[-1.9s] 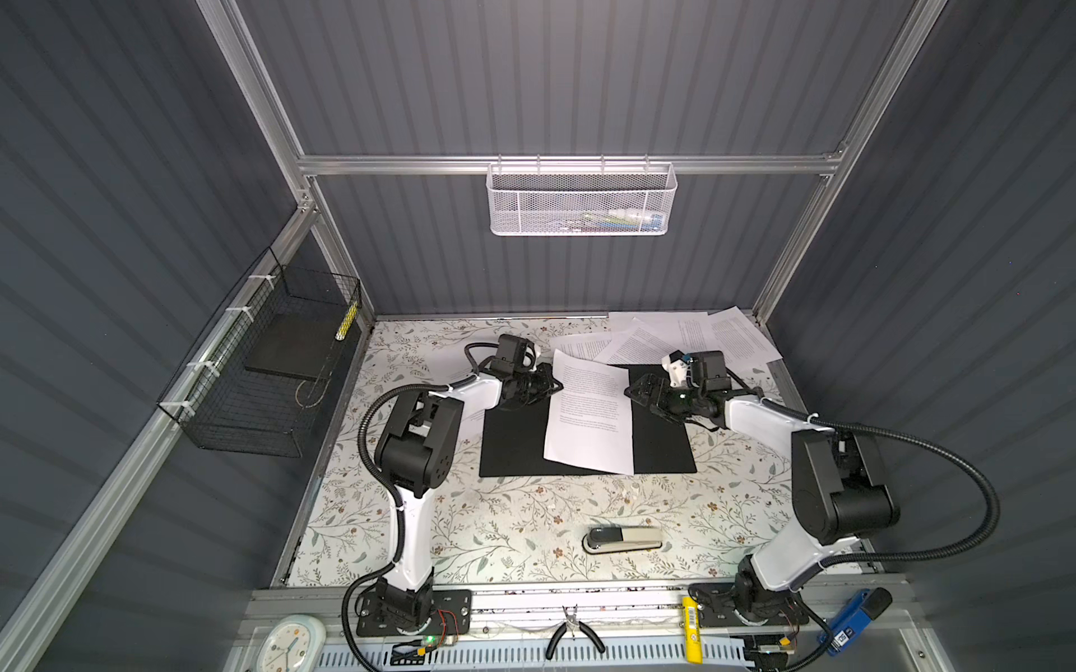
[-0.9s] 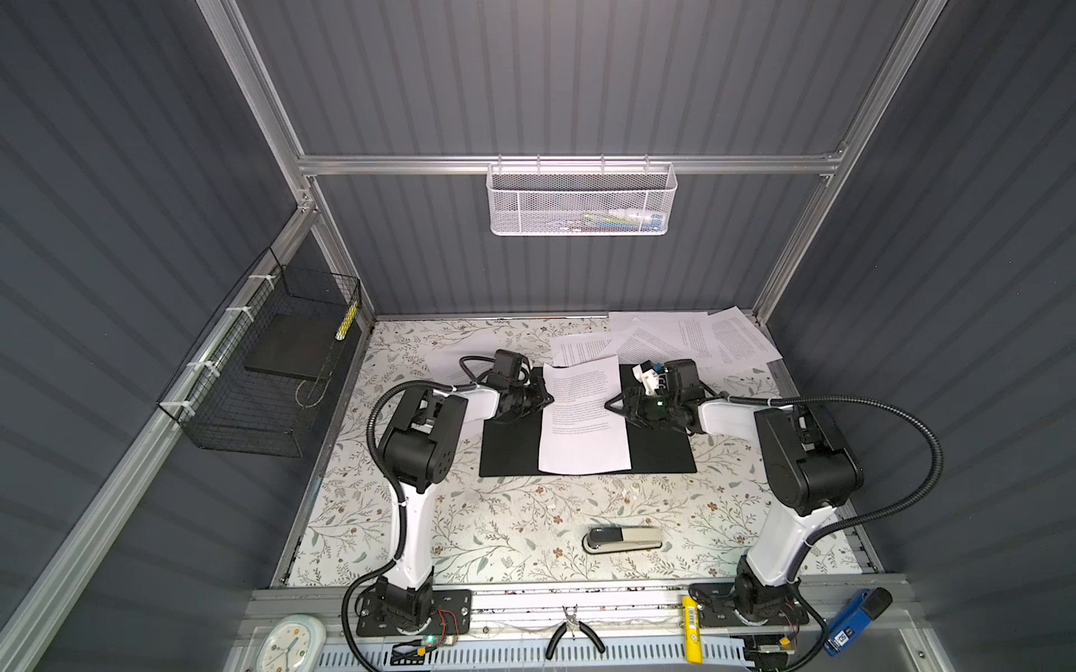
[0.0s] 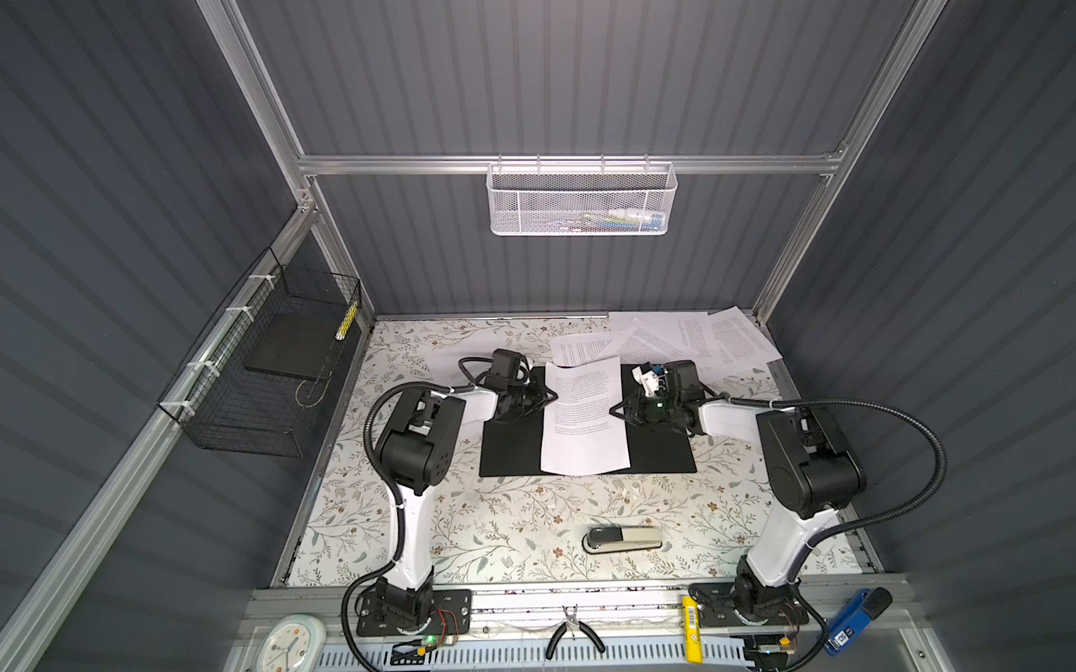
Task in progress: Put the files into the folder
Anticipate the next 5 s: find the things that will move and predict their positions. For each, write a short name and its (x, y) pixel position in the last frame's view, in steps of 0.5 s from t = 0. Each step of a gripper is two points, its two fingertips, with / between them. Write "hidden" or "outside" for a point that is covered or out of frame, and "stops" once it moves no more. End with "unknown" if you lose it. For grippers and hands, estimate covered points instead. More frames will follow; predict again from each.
printed white paper sheet: (585, 417) (615, 407) (633, 407) (641, 412) (641, 413) (637, 413) (636, 413) (634, 413) (634, 413) (638, 415) (642, 418)
robot's left gripper: (555, 398)/(558, 396) (519, 354)/(549, 342) (493, 398)/(530, 395) (502, 397)/(541, 401) stops
robot's right gripper: (610, 411)/(610, 412) (646, 395)/(647, 395) (661, 402)/(662, 402) (665, 405)/(666, 405) (669, 404)/(670, 405) (664, 404)/(666, 404) (661, 404)/(662, 404) (658, 405)/(659, 406) (656, 405)/(659, 406) (653, 406)/(662, 407) (652, 398)/(688, 404)

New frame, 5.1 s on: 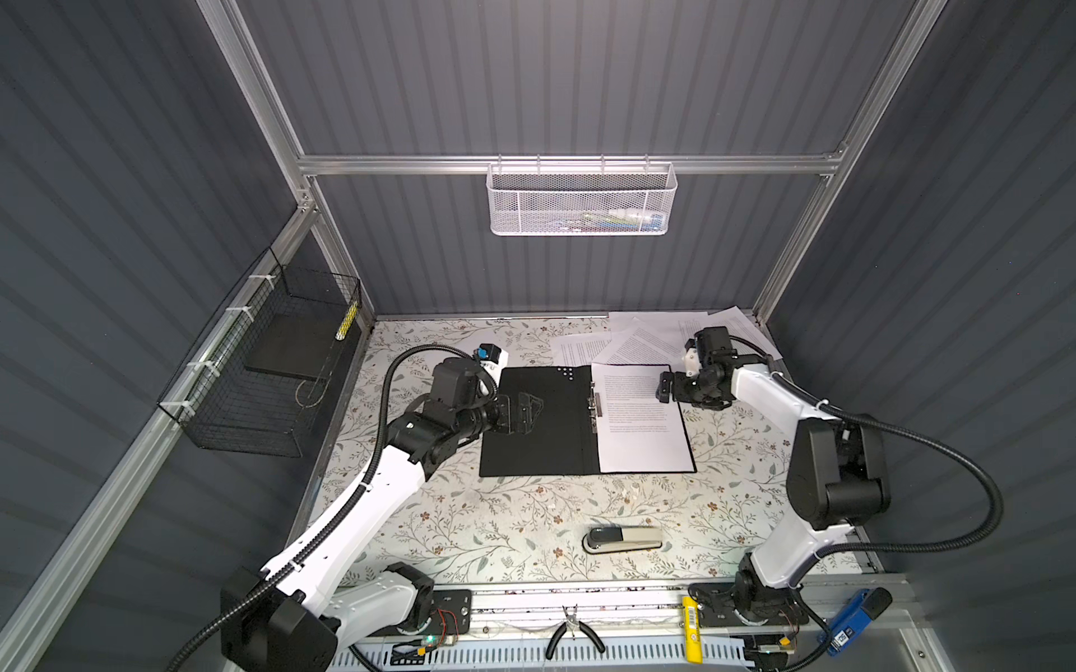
printed white paper sheet: (477, 380) (477, 380) (477, 380) (477, 380) (478, 380) (484, 378) (493, 375) (496, 373) (496, 371) (480, 362) (455, 346)
robot's left gripper: (502, 399)/(542, 404) (493, 403)/(533, 402) (441, 413)/(471, 390) (436, 416)/(463, 392) (440, 407)/(465, 385) (453, 402)/(474, 380) (465, 395)/(480, 373) (471, 388)/(484, 369) (473, 393)/(480, 387) (461, 384)/(462, 383) (461, 332)/(462, 332)
robot's right gripper: (656, 395)/(694, 401) (621, 384)/(651, 390) (546, 433)/(564, 429) (543, 441)/(552, 438) (541, 442)/(550, 439) (539, 443)/(548, 441) (536, 445)/(543, 443) (535, 446)/(542, 444) (534, 447)/(541, 445) (540, 439)/(558, 433) (576, 404)/(605, 399)

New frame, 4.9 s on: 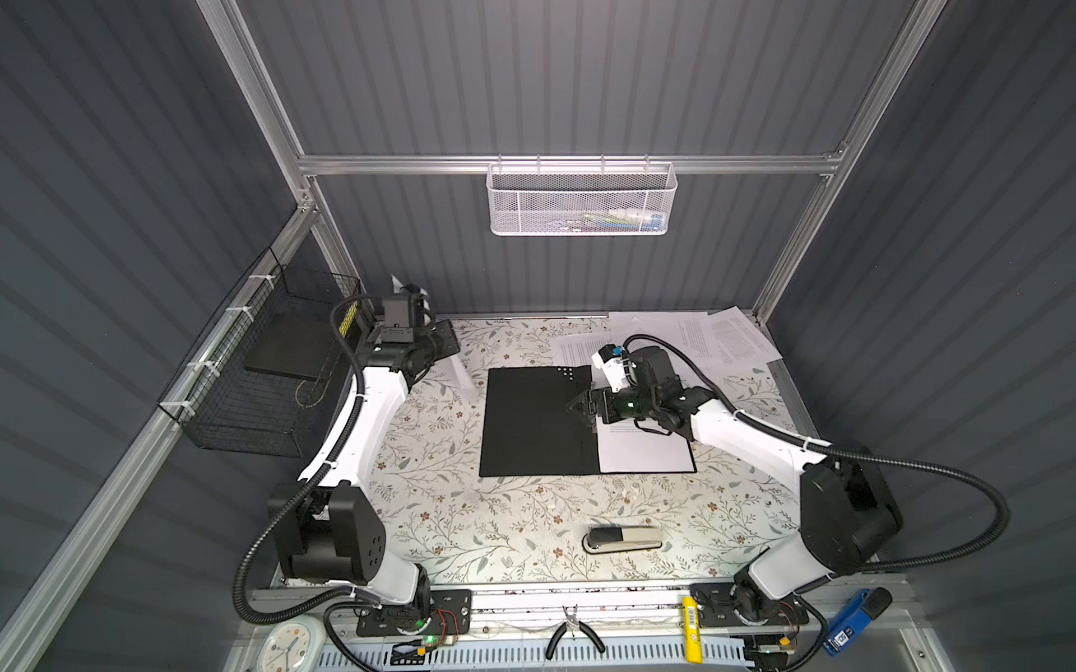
printed white paper sheet: (437, 343) (572, 368) (634, 398) (613, 404) (593, 410) (585, 410) (589, 413) stops
robot's left gripper: (449, 338)/(449, 338) (591, 354)/(592, 354) (610, 386)/(610, 386) (578, 398)/(579, 399) (557, 394)/(557, 394) (566, 379)/(566, 379) (575, 377)/(575, 377) (578, 375)/(578, 375) stops
robot's right gripper: (568, 407)/(596, 400) (652, 381)/(686, 390) (678, 380)/(713, 393) (667, 386)/(700, 399) (648, 392)/(678, 402) (639, 389)/(668, 394) (637, 387)/(664, 381) (638, 390)/(656, 381) (644, 390)/(651, 385) (646, 384)/(650, 382) (651, 385)/(652, 384)

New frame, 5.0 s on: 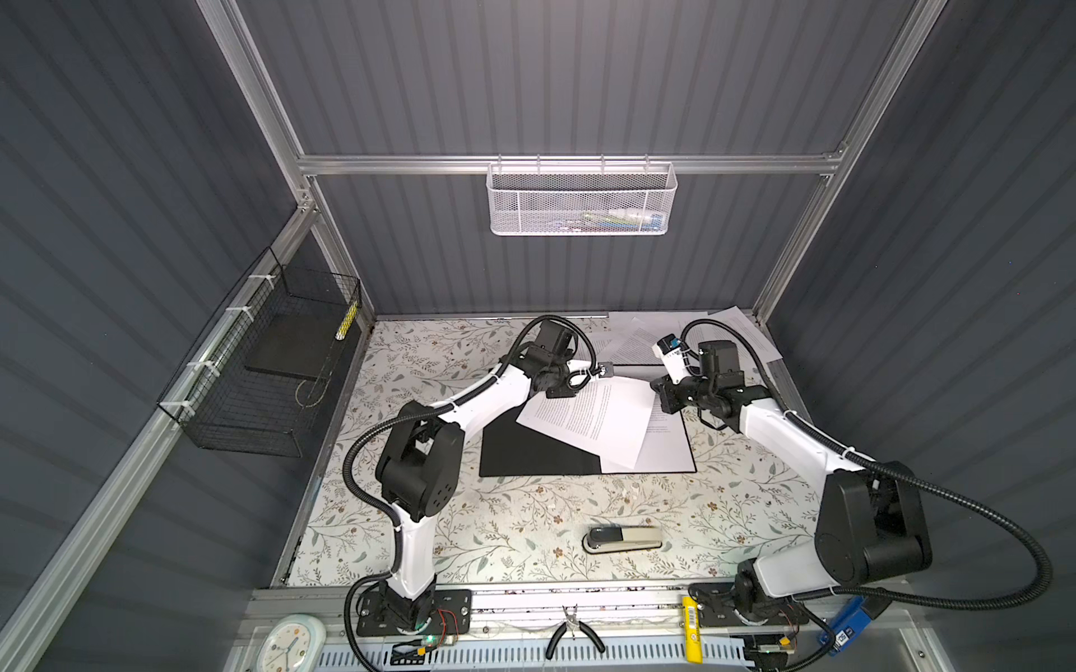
printed white paper sheet: (590, 417) (621, 418) (662, 424) (681, 430) (675, 434) (673, 438) (679, 441) stops
robot's left gripper: (576, 372)/(576, 376) (543, 309)/(573, 340) (517, 343)/(560, 358) (509, 388)/(550, 405) (529, 401)/(567, 417) (567, 429)/(601, 445) (613, 440)/(648, 456) (644, 441)/(678, 455) stops
robot's right gripper: (651, 385)/(652, 384) (676, 373)/(677, 373) (730, 392)/(731, 393) (748, 395)/(748, 396) (734, 408)/(735, 410) (710, 429)/(711, 430) (710, 432)/(711, 433) (737, 415)/(754, 452) (740, 413)/(759, 450) (733, 411)/(754, 446) (719, 409)/(741, 444)

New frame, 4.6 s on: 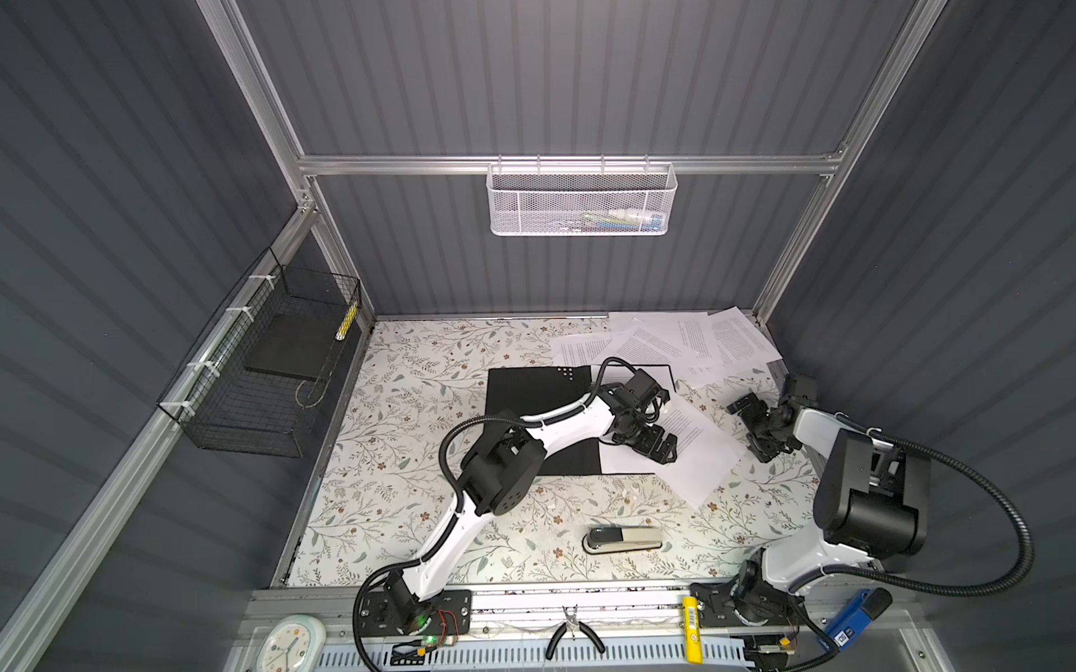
printed white paper sheet: (686, 445) (686, 445) (686, 445) (686, 445) (685, 445) (682, 443) (680, 437) (676, 430) (674, 410) (652, 396) (648, 409)
robot's left gripper: (640, 443)/(673, 458) (640, 443)/(674, 457) (640, 442)/(674, 456) (640, 442)/(674, 456) (640, 442)/(674, 456) (640, 441)/(673, 456) (640, 441)/(673, 455) (640, 439)/(673, 452) (646, 356)/(684, 372) (570, 401)/(610, 418) (547, 419)/(586, 438)
robot's right gripper: (727, 411)/(749, 446) (716, 410)/(736, 445) (720, 417)/(738, 453) (735, 421)/(752, 459) (720, 414)/(745, 447) (699, 422)/(722, 457) (691, 419)/(707, 451) (700, 440)/(701, 442) (699, 418)/(699, 419) (676, 405)/(676, 406) (672, 425)/(672, 426)

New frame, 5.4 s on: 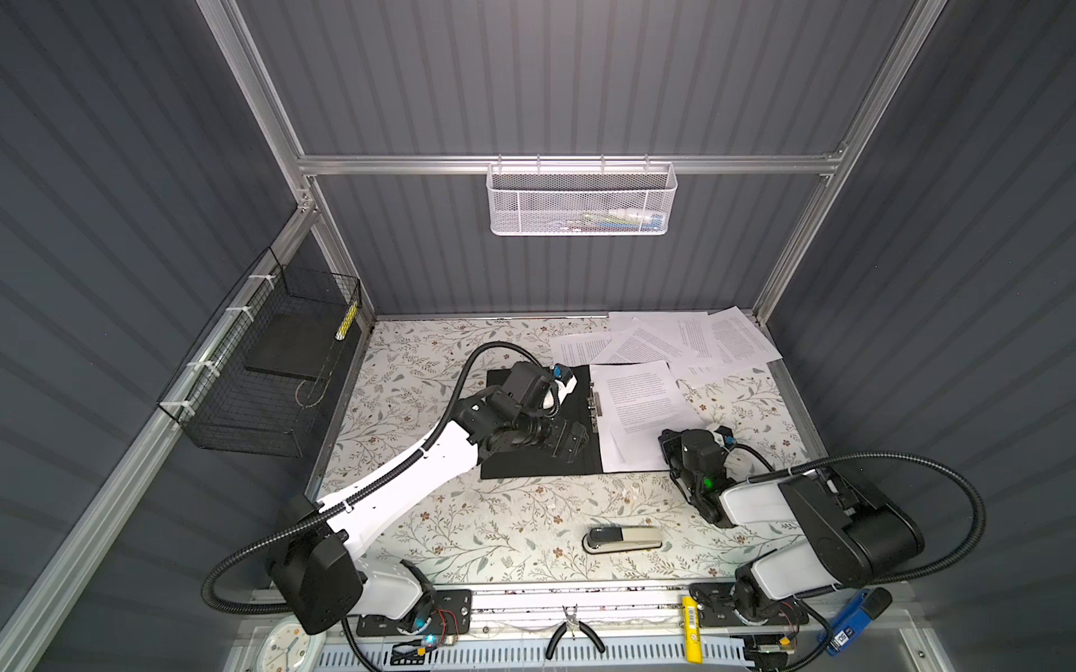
robot's left gripper: (548, 422)/(586, 441) (550, 425)/(587, 444) (553, 426)/(590, 445) (554, 427)/(591, 446) (555, 427)/(591, 446) (555, 427)/(592, 447) (555, 428)/(591, 447) (543, 422)/(583, 436) (578, 412)/(614, 417) (596, 409)/(615, 411) (596, 406)/(612, 408)
robot's right gripper: (664, 431)/(665, 432) (655, 434)/(655, 435) (651, 435)/(652, 436) (649, 438)/(649, 440) (647, 435)/(648, 439) (645, 433)/(647, 441) (639, 418)/(645, 451) (664, 432)/(676, 471) (691, 395)/(720, 422) (678, 404)/(702, 427) (680, 407)/(702, 430)

